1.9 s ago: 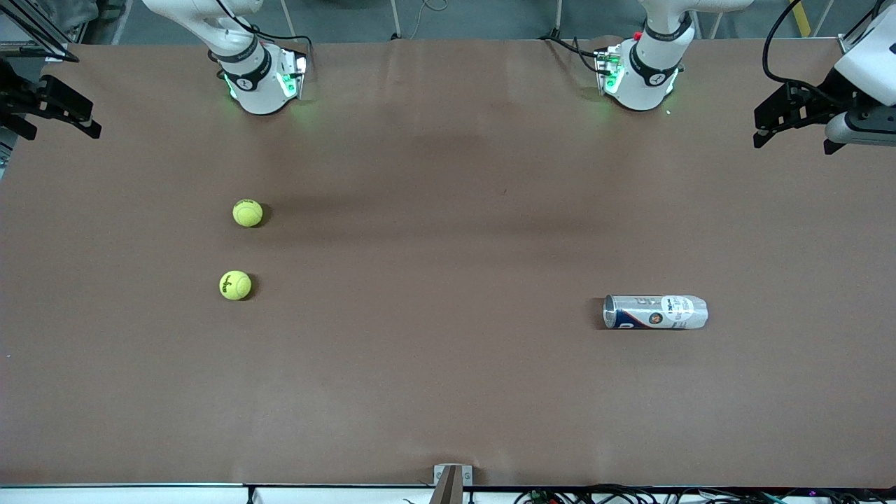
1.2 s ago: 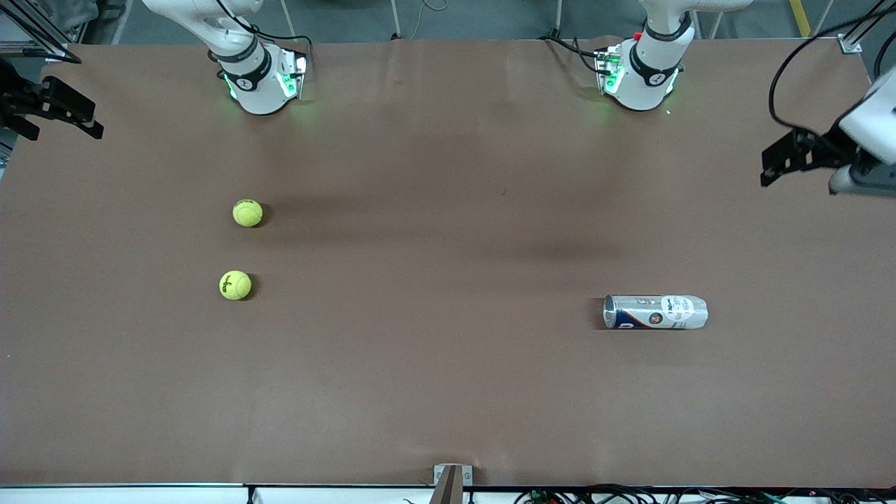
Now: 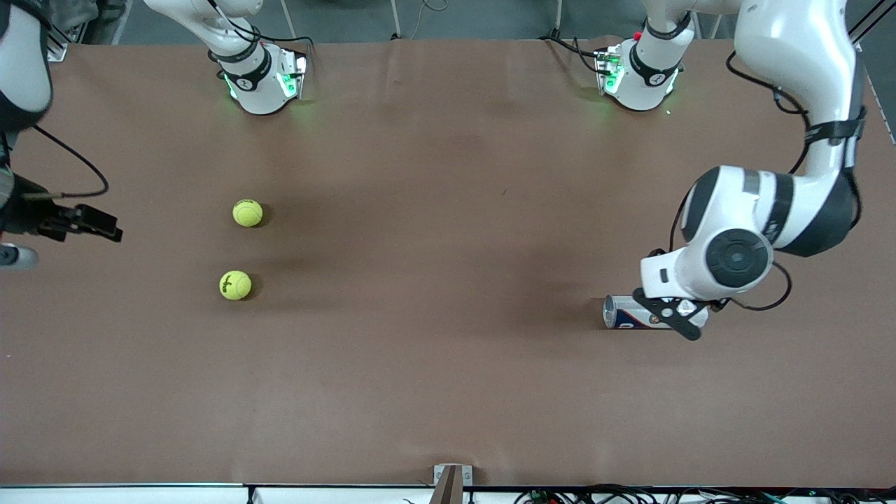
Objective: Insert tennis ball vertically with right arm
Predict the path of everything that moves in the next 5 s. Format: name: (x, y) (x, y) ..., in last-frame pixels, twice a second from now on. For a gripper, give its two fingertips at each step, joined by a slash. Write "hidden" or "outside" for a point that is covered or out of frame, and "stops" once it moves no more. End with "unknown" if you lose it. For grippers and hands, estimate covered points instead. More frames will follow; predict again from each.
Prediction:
clear tennis ball can with white and blue label: (655, 312) (655, 312) (655, 312) (657, 314) (658, 317) (656, 321) (655, 325) (637, 328) (576, 328) (497, 316) (440, 308)
robot's left gripper: (659, 270)/(699, 297) (652, 282)/(675, 318) (643, 291)/(657, 328) (649, 295)/(661, 331) (652, 300)/(664, 336) (652, 305)/(662, 337) (655, 312)/(662, 335) (637, 324)/(644, 347) (570, 317)/(579, 340) (493, 310)/(505, 334) (436, 309)/(448, 331)
robot's right gripper: (66, 235)/(118, 236) (113, 277)/(158, 279) (172, 291)/(209, 295) (195, 297)/(231, 302) (205, 295)/(240, 299) (213, 290)/(247, 293) (216, 288)/(251, 290) (213, 287)/(249, 289) (215, 286)/(250, 288) (221, 287)/(248, 288) (217, 288)/(242, 291)

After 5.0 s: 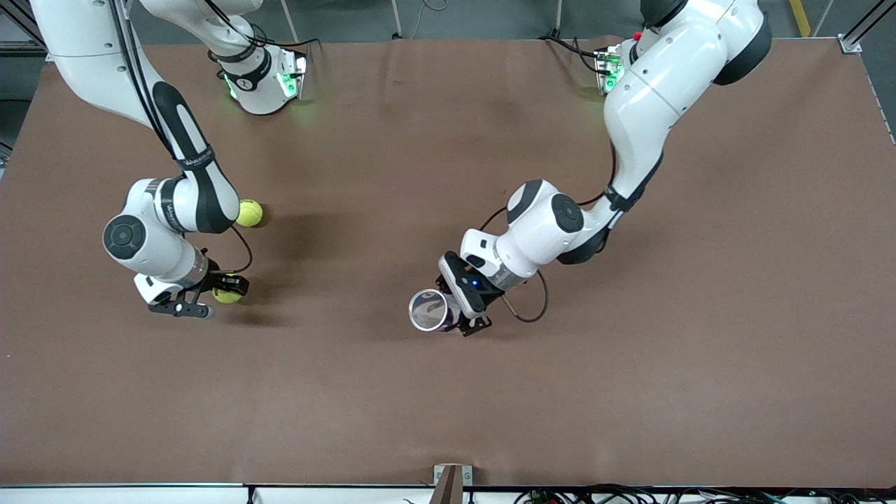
yellow tennis ball: (227, 288) (249, 271) (273, 255) (318, 252) (361, 255) (385, 273) (398, 279) (402, 283) (404, 287) stops
clear tennis ball can with white and blue label: (438, 308) (419, 297) (400, 286) stops
robot's left gripper: (435, 309)/(447, 331) (409, 302)/(421, 322) (387, 285)/(402, 305) (390, 287)/(406, 307) (390, 288)/(406, 307) (390, 288)/(407, 308) (391, 288)/(407, 308) (391, 288)/(408, 309) stops
robot's right gripper: (217, 289)/(242, 291) (218, 279)/(242, 287) (264, 250)/(287, 266) (312, 242)/(329, 265) (357, 247)/(371, 273) (383, 268)/(395, 295) (391, 269)/(404, 295) (391, 267)/(405, 297) (387, 265)/(405, 303) (341, 278)/(365, 312) (238, 267)/(272, 289)

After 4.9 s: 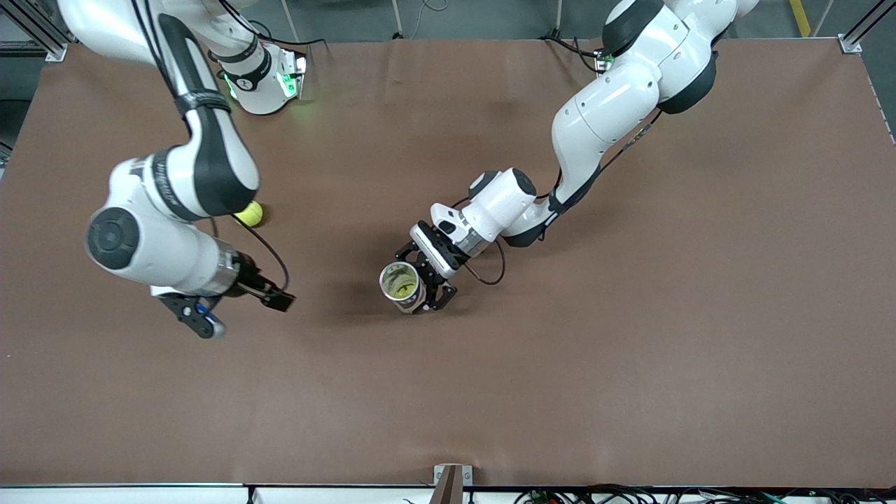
yellow tennis ball: (248, 213) (248, 213) (248, 213) (248, 213) (248, 213) (248, 213) (248, 213) (246, 215) (245, 220) (267, 225) (314, 232)
robot's right gripper: (261, 275)/(293, 300) (191, 239)/(228, 253) (180, 217)/(217, 227) (206, 216)/(239, 224) (218, 212)/(251, 219) (225, 211)/(258, 217) (228, 209)/(260, 216) (235, 213)/(258, 217) (231, 220)/(254, 225) (259, 222)/(282, 233) (305, 225)/(327, 241)

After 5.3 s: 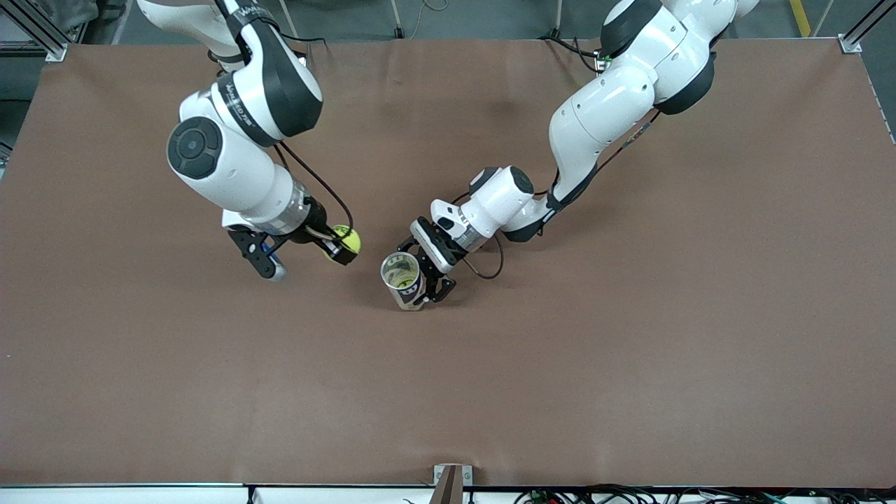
yellow tennis ball: (343, 242) (369, 259) (386, 262) (401, 264) (403, 269) (405, 279) stops
robot's left gripper: (393, 273)/(414, 304) (393, 273)/(414, 304) (394, 275)/(416, 305) (395, 275)/(416, 306) (400, 274)/(421, 304) (405, 270)/(427, 300) (417, 264)/(439, 293) (451, 270)/(475, 299) (499, 294)/(527, 321) (564, 322)/(598, 348) (676, 311)/(721, 338)
robot's right gripper: (332, 236)/(351, 256) (360, 252)/(376, 276) (382, 260)/(398, 285) (393, 256)/(409, 280) (390, 250)/(412, 284) (375, 261)/(400, 294) (289, 270)/(322, 297) (233, 270)/(273, 287) (145, 258)/(190, 265) (85, 242)/(138, 244) (70, 234)/(125, 237)

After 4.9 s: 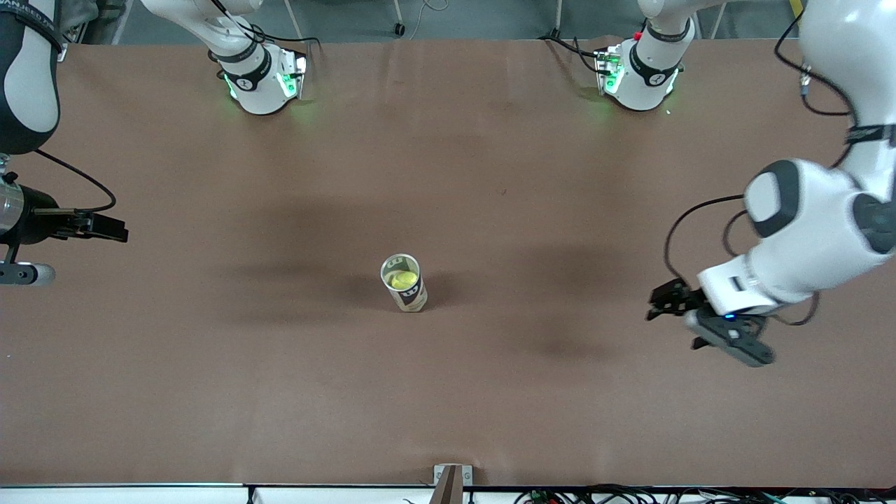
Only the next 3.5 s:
robot's left gripper: (648, 319)/(691, 345) (721, 280)/(773, 303) (791, 210)/(858, 220) (824, 156)/outside (785, 145)/(853, 150) (759, 142)/(823, 147) (755, 143)/(818, 147) (749, 144)/(810, 146)
robot's right gripper: (70, 234)/(125, 236) (64, 236)/(120, 238) (53, 208)/(109, 210) (41, 195)/(98, 198) (27, 157)/(85, 160) (24, 143)/(85, 145) (31, 145)/(91, 146) (39, 146)/(100, 146)

